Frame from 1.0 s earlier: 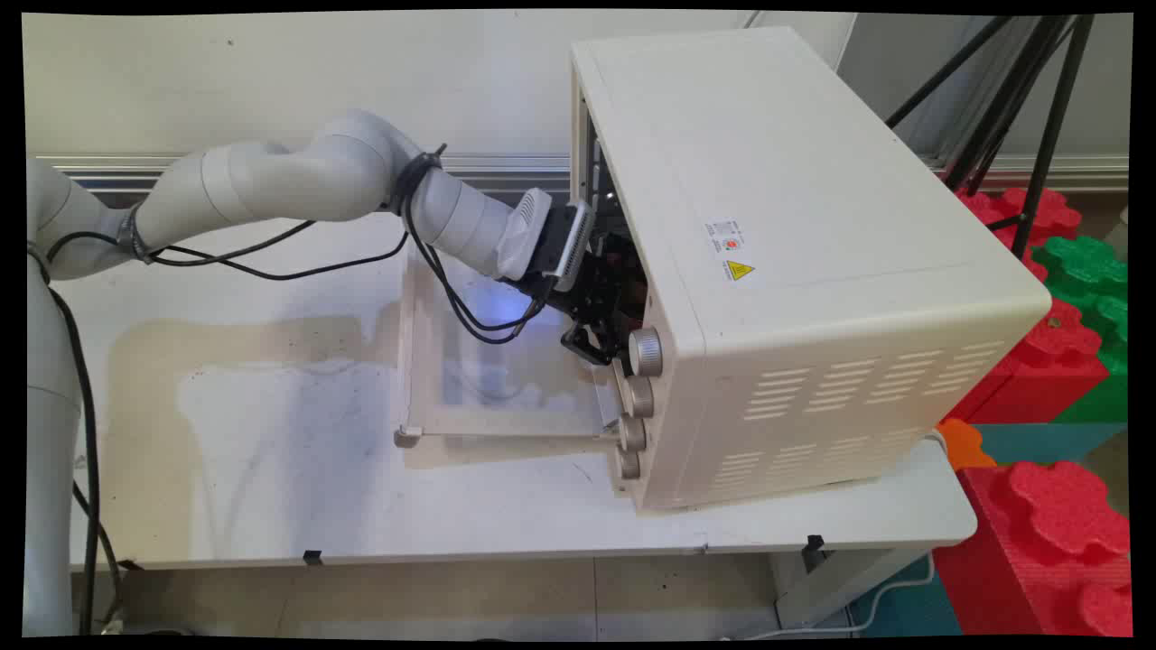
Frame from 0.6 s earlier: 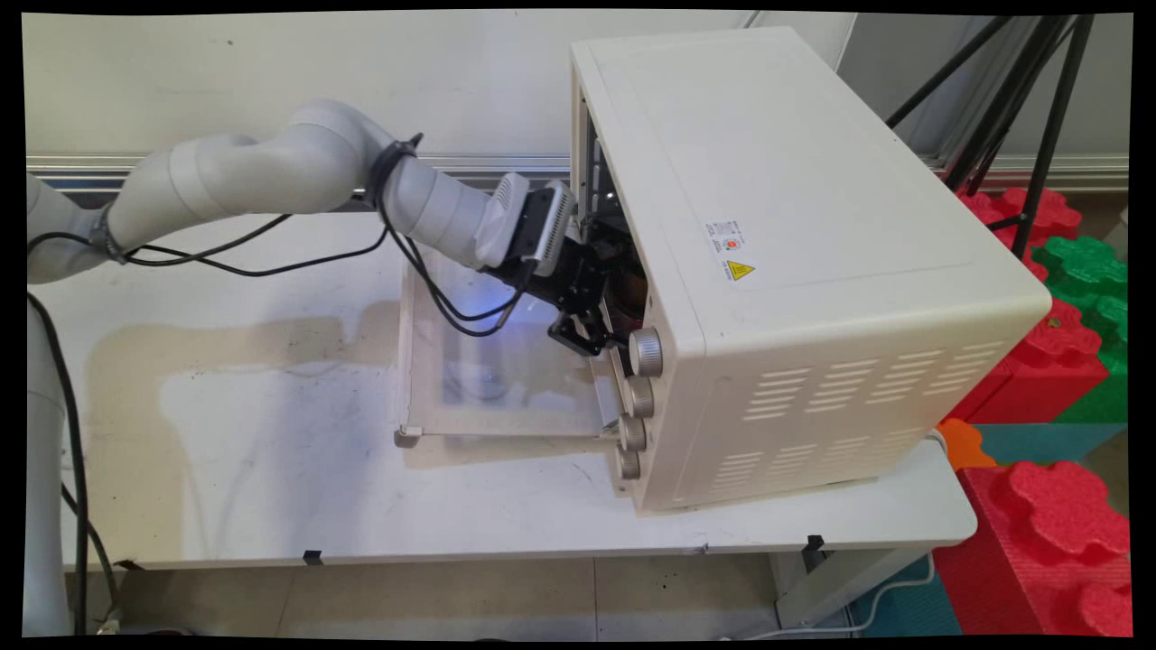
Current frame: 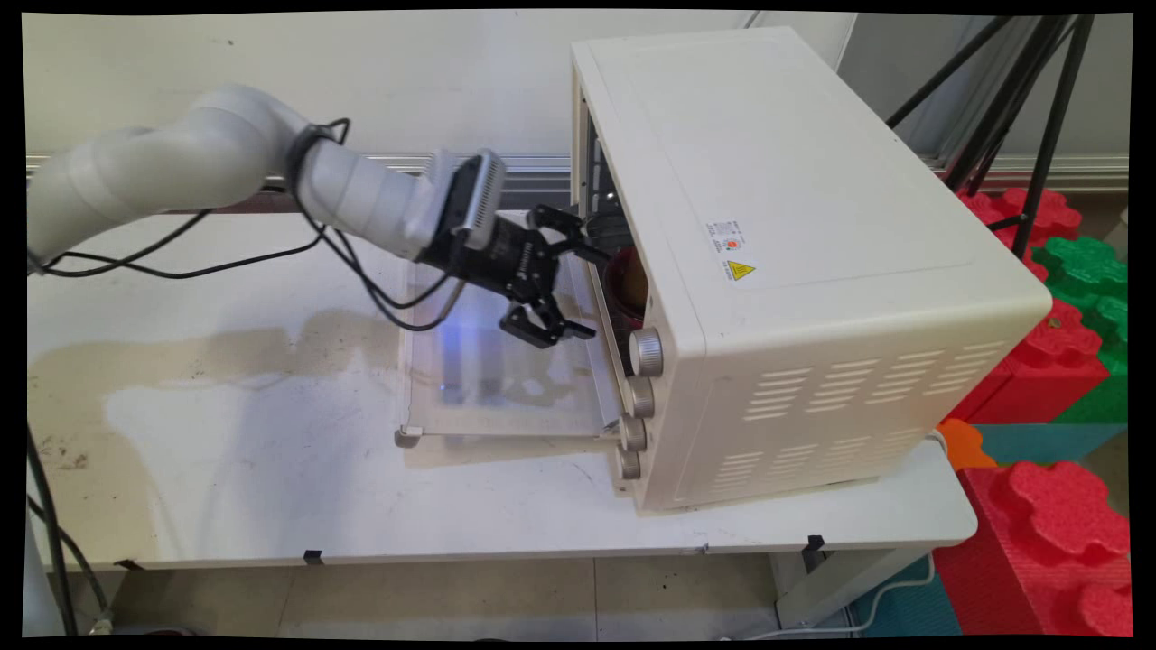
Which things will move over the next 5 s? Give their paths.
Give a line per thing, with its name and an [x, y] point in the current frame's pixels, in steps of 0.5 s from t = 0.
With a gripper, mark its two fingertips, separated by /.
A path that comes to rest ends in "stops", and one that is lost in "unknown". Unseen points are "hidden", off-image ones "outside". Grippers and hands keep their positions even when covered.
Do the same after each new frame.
black two-finger gripper: [609, 258]/[594, 334] [552, 249]/[539, 325] [486, 240]/[472, 314] [437, 234]/[421, 308] [406, 227]/[390, 300] [375, 249]/[357, 318] [366, 281]/[348, 346] [376, 307]/[360, 368] [390, 332]/[381, 367] [401, 346]/[398, 357] [408, 335]/[404, 345]

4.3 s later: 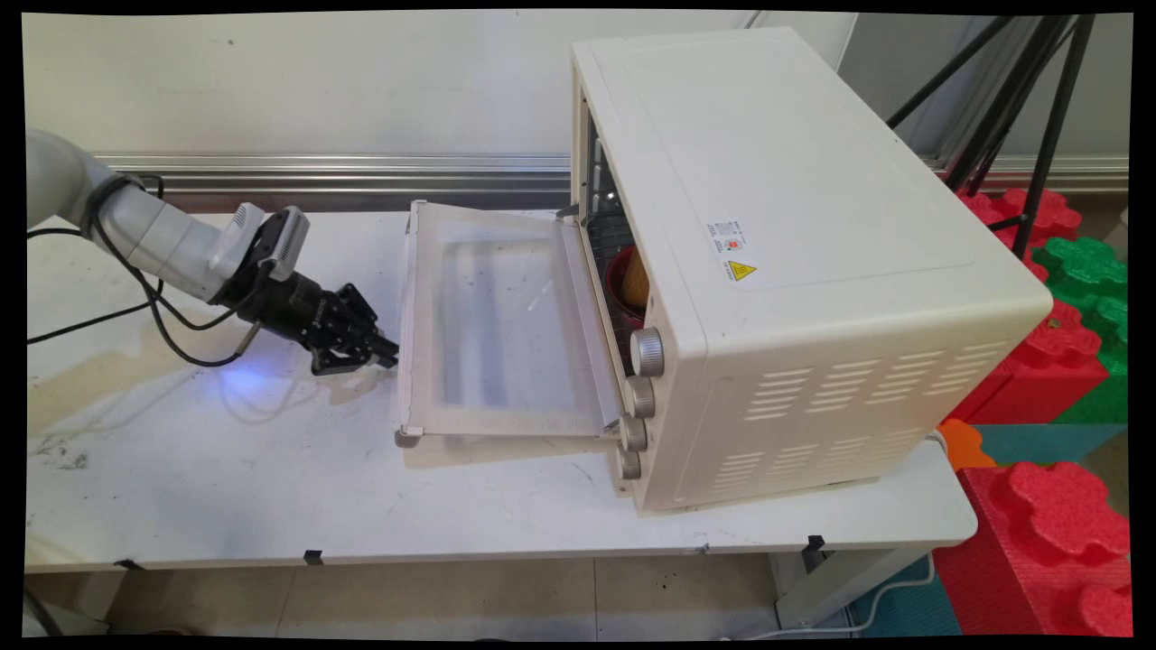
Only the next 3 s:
glass oven door: [500, 321] [501, 316] [502, 311] [504, 303] [515, 282] [542, 262] [564, 251]
black two-finger gripper: [399, 350]/[396, 361] [406, 339]/[402, 349] [412, 327]/[408, 337] [419, 311]/[416, 320] [443, 274]/[439, 283] [482, 246]/[479, 256] [506, 235]/[502, 246]

